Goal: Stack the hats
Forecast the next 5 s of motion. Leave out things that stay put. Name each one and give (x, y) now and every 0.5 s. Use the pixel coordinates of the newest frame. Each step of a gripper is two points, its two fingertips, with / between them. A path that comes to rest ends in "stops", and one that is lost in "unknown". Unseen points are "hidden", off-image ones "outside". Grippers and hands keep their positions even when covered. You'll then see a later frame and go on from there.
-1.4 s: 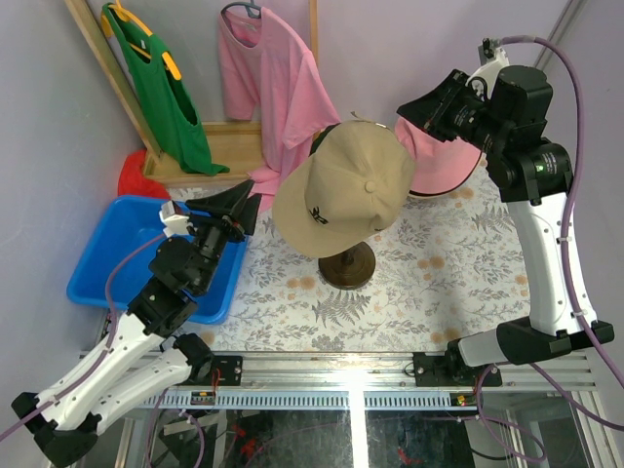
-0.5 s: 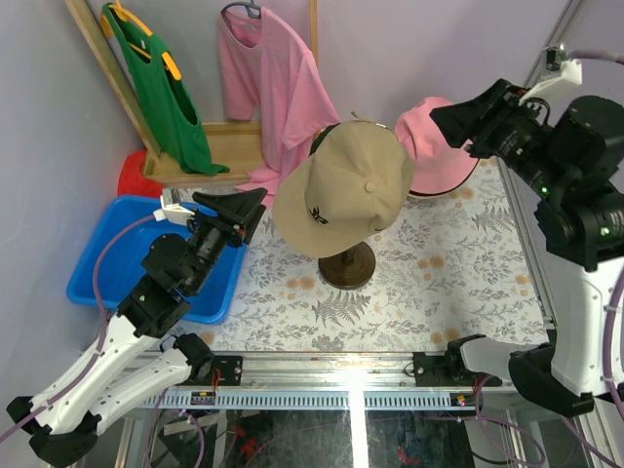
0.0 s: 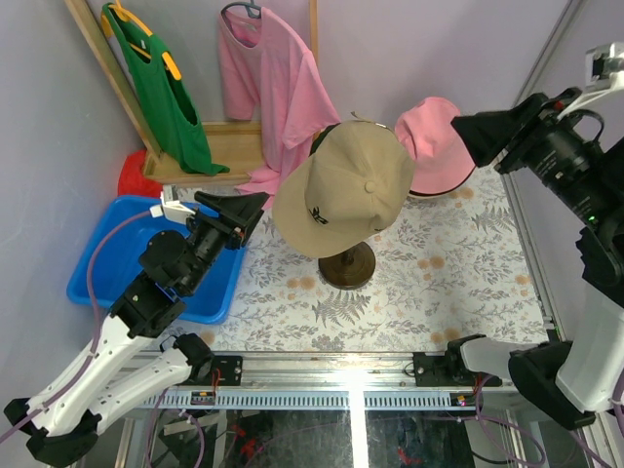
left gripper: (268, 194)/(263, 210) (274, 195)/(271, 206) (280, 196)/(279, 202) (285, 194)/(285, 198) (288, 191)/(288, 195) (290, 188)/(290, 191) (290, 183)/(290, 187) (289, 179)/(289, 183) (288, 175)/(288, 179) (289, 172)/(286, 181) (289, 171)/(283, 186)
right gripper: (451, 120)/(453, 124) (428, 129)/(430, 133) (405, 138)/(406, 142) (411, 154)/(412, 158) (408, 183)/(409, 187) (394, 207)/(395, 212) (383, 195)/(384, 200) (377, 176)/(378, 181) (375, 156)/(376, 161) (379, 145)/(380, 151) (383, 142)/(385, 153)

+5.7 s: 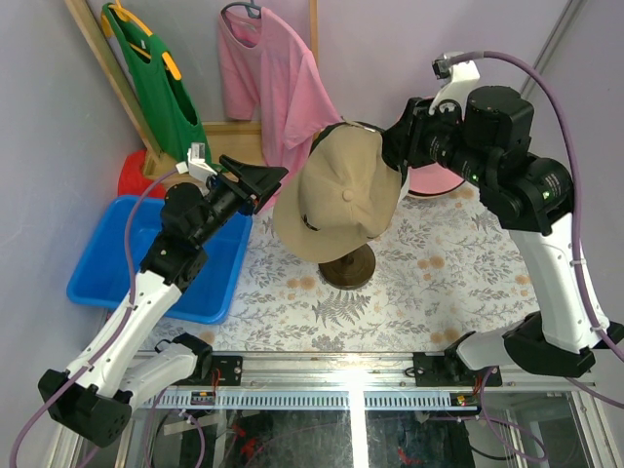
khaki baseball cap: (337, 193) (339, 190) (341, 185) (343, 183) (346, 180) (347, 181) (349, 181) (348, 179) (345, 174) (343, 171) (337, 170)
left gripper: (288, 169)/(282, 184) (287, 167)/(282, 183) (285, 167)/(279, 181) (284, 176)/(278, 190) (288, 194)/(283, 206) (293, 200)/(291, 209) (300, 206)/(300, 210) (297, 201)/(298, 206) (290, 182)/(291, 186) (282, 173)/(283, 177) (273, 168)/(275, 172)
right gripper: (381, 134)/(384, 151) (380, 122)/(383, 135) (376, 107)/(381, 114) (371, 103)/(376, 111) (368, 100)/(373, 108) (367, 100)/(371, 108) (367, 100)/(371, 108) (374, 100)/(378, 108) (389, 99)/(393, 106) (397, 107)/(400, 115) (392, 120)/(394, 126)

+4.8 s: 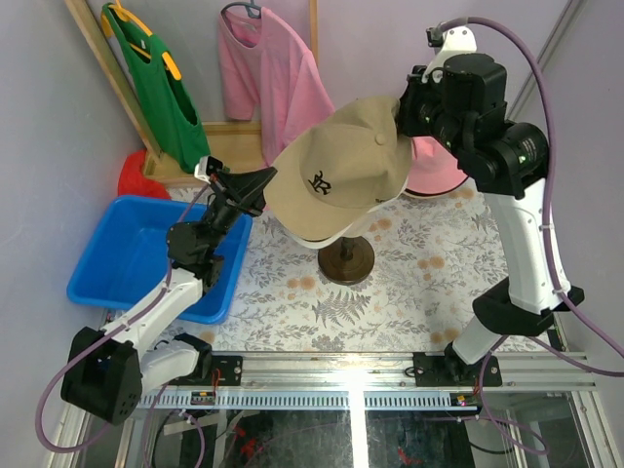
khaki baseball cap: (339, 169) (334, 173) (333, 179) (341, 180) (343, 178) (347, 178) (351, 172) (353, 173) stops
dark green cap: (343, 176) (341, 177) (341, 178) (346, 179) (348, 178) (351, 177) (355, 173) stops
white cap: (344, 185) (343, 185) (343, 185) (348, 184) (350, 182) (352, 181) (356, 177) stops
mannequin head stand: (350, 206) (350, 206) (350, 206) (352, 206) (355, 205) (357, 204) (361, 201) stops
left gripper: (274, 168)/(276, 172) (272, 170)/(274, 174) (274, 179)/(275, 183) (285, 178)/(285, 182) (289, 178)/(289, 182) (293, 179)/(293, 183) (298, 176)/(298, 180) stops
right gripper: (396, 117)/(398, 124) (383, 126)/(385, 132) (377, 131)/(379, 136) (393, 112)/(396, 120) (392, 116)/(395, 124) (398, 114)/(401, 122) (411, 116)/(414, 125) (404, 132)/(410, 140) (415, 122)/(418, 130) (412, 128)/(416, 137) (416, 136)/(420, 145)

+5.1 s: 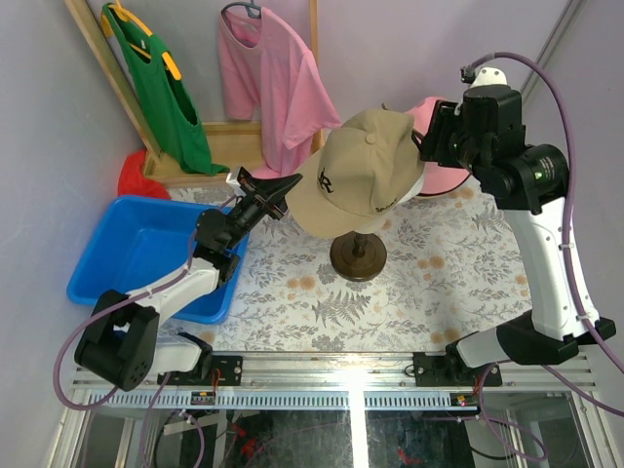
khaki baseball cap: (356, 174) (356, 174) (359, 173) (364, 172) (365, 168) (362, 162) (358, 158) stops
dark green cap: (358, 173) hidden hidden hidden hidden hidden (358, 159) stops
white cap: (359, 176) (359, 177) (361, 176) (365, 175) (365, 172) (362, 167) (358, 164) stops
left gripper: (301, 175)/(301, 178) (301, 177)/(301, 181) (301, 179)/(301, 186) (302, 180)/(301, 191) (300, 184)/(302, 197) (295, 191)/(302, 204) (293, 194)/(301, 206) (293, 197)/(300, 207) (292, 196)/(300, 208) (286, 193)/(296, 207) (271, 188)/(279, 202)
right gripper: (416, 137)/(420, 146) (417, 140)/(420, 149) (421, 140)/(423, 150) (427, 140)/(428, 151) (431, 142)/(432, 153) (433, 146)/(434, 158) (429, 146)/(435, 159) (424, 148)/(442, 161) (422, 141)/(445, 153) (424, 138)/(448, 151) (439, 134)/(461, 153)

